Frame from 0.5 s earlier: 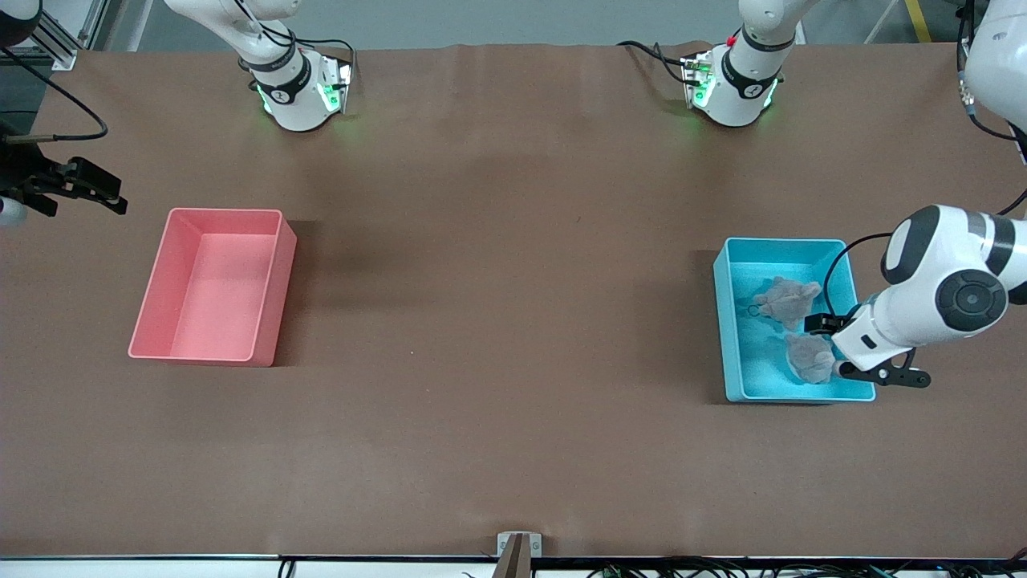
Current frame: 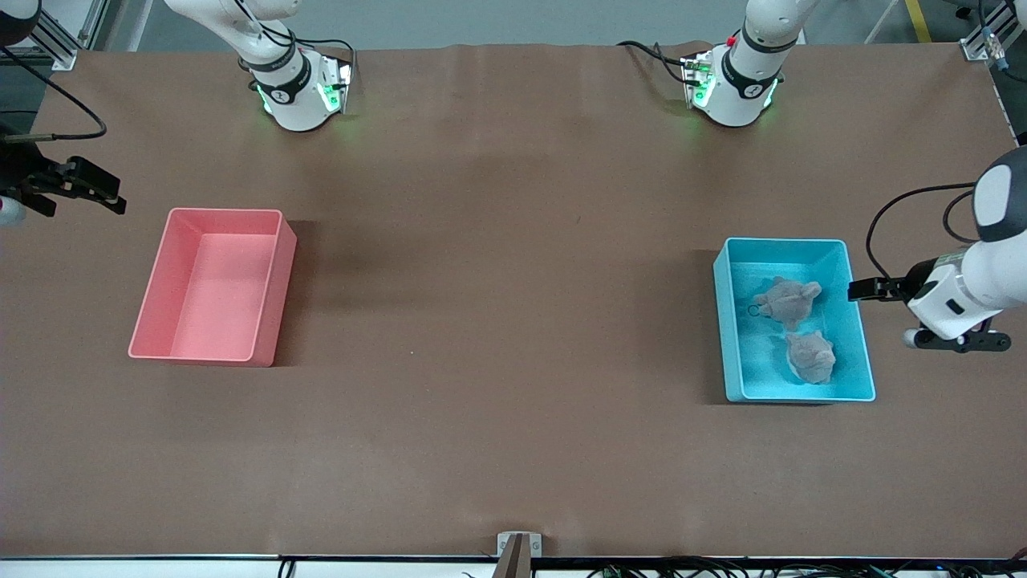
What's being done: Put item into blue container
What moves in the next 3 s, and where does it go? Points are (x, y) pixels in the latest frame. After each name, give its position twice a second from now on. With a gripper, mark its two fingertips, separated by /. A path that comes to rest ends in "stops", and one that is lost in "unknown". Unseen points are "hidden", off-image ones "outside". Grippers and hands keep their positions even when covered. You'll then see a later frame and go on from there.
robot's left gripper: (852, 296)/(904, 298) (877, 274)/(929, 274) (900, 248)/(959, 245) (924, 222)/(988, 219) (931, 208)/(999, 205) (942, 201)/(1011, 199) (914, 215)/(984, 214)

